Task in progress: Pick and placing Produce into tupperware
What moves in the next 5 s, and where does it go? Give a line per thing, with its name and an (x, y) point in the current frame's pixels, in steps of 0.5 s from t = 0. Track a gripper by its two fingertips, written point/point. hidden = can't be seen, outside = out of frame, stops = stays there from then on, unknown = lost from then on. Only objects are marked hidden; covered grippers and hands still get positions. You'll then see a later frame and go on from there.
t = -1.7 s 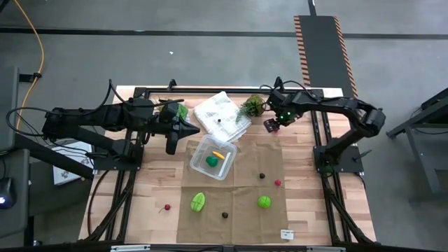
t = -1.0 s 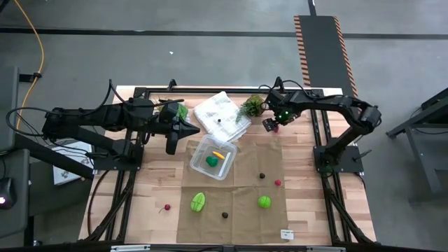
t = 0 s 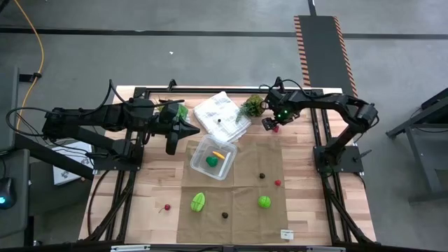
red strawberry: (275, 129) (275, 129) (275, 129) (275, 129) hidden hidden hidden (272, 109) (267, 109) (265, 100) (263, 91)
robot's right gripper: (271, 128)/(280, 125) (271, 130)/(279, 127) (273, 129)/(279, 127) (274, 128)/(278, 127) (276, 127)/(280, 125) (277, 123)/(281, 122) (275, 121)/(279, 119) (269, 110)/(271, 109) (263, 112)/(263, 110) (264, 107)/(262, 104) (260, 94)/(259, 90)

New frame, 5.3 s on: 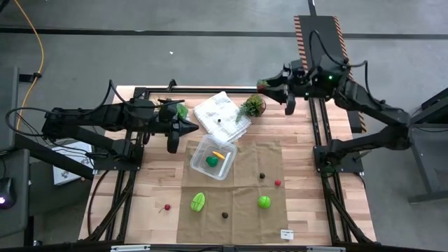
red strawberry: (262, 85) (250, 90) (237, 100) (227, 106) hidden hidden hidden hidden hidden hidden hidden
robot's left gripper: (198, 127)/(198, 127) (185, 123)/(185, 123) (181, 131)/(181, 131) (179, 136)/(179, 136) (177, 142)/(177, 142) (169, 150)/(169, 150) (159, 148)/(159, 148) stops
robot's right gripper: (257, 90)/(257, 84) (245, 96)/(246, 89) (233, 105)/(235, 99) (221, 115)/(224, 109) (213, 133)/(216, 127) (204, 146)/(207, 141) (203, 157)/(207, 153) (208, 162)/(212, 158) (212, 156)/(216, 152) (214, 155)/(218, 151) (213, 156)/(219, 150)

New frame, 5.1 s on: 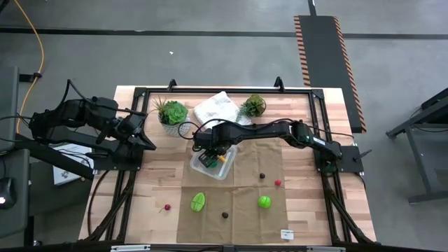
robot's left gripper: (156, 149)/(156, 149) (157, 148)/(157, 148) (161, 141)/(161, 141) (172, 137)/(172, 137) (185, 137)/(185, 137) (184, 141)/(184, 141) (186, 152)/(186, 152) (183, 156)/(183, 156) (188, 176)/(188, 177) (190, 199)/(190, 199) (193, 206)/(193, 206)
robot's right gripper: (213, 156)/(219, 150) (201, 143)/(208, 138) (203, 127)/(209, 121) (226, 105)/(230, 96) (269, 106)/(270, 94) (291, 113)/(292, 101) (295, 123)/(295, 110) (291, 134)/(290, 123) (288, 147)/(286, 140) (285, 153)/(283, 146) (285, 152)/(283, 145)

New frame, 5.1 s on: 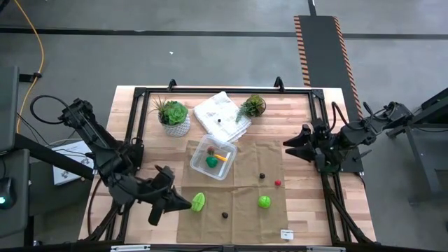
robot's left gripper: (192, 207)/(192, 207) (183, 217)/(183, 217) (177, 229)/(177, 229) (183, 221)/(183, 221) (176, 211)/(176, 211) (183, 203)/(183, 203) (189, 202)/(191, 203) (188, 199)/(200, 207) (188, 200)/(203, 208) (187, 195)/(201, 203) (189, 201)/(203, 208)
robot's right gripper: (285, 150)/(283, 144) (282, 144)/(281, 138) (274, 151)/(274, 145) (271, 155)/(271, 149) (271, 155)/(271, 149) (272, 158)/(271, 151) (274, 165)/(272, 158) (276, 171)/(273, 163) stops

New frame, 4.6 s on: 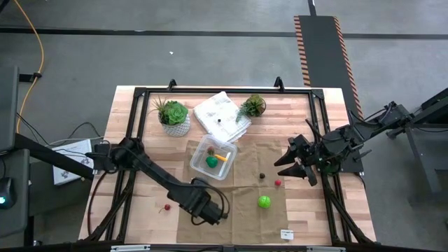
light green oblong cabbage: hidden hidden hidden hidden hidden hidden hidden hidden hidden (216, 184) (213, 165)
robot's left gripper: (187, 197)/(201, 205) (189, 200)/(202, 208) (190, 201)/(204, 208) (194, 198)/(208, 205) (196, 199)/(206, 204) (196, 199)/(206, 204) (196, 201)/(205, 206) (200, 201)/(210, 206) (206, 194)/(216, 201) (210, 181)/(220, 188) (207, 164)/(217, 171)

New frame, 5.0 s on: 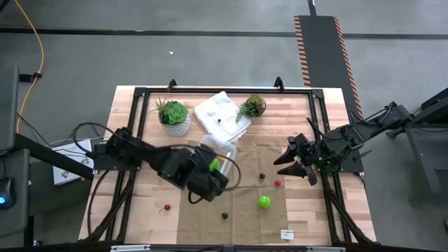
light green oblong cabbage: (213, 165) (201, 155) (189, 145) (178, 134) (189, 151) (196, 141) (202, 144) (208, 147) (213, 150) (214, 150) (216, 157)
robot's left gripper: (207, 164)/(217, 171) (198, 141)/(207, 149) (175, 116)/(182, 125) (178, 133)/(182, 141) (190, 148)/(193, 156) (196, 138)/(199, 145) (202, 146)/(206, 153) (208, 144)/(211, 152) (212, 147)/(215, 156) stops
robot's right gripper: (277, 173)/(274, 165) (277, 171)/(273, 163) (272, 154)/(271, 147) (272, 141)/(271, 135) (271, 137)/(271, 132) (264, 139)/(265, 133) (264, 139)/(265, 134) (264, 139)/(265, 134) (264, 141)/(265, 135) stops

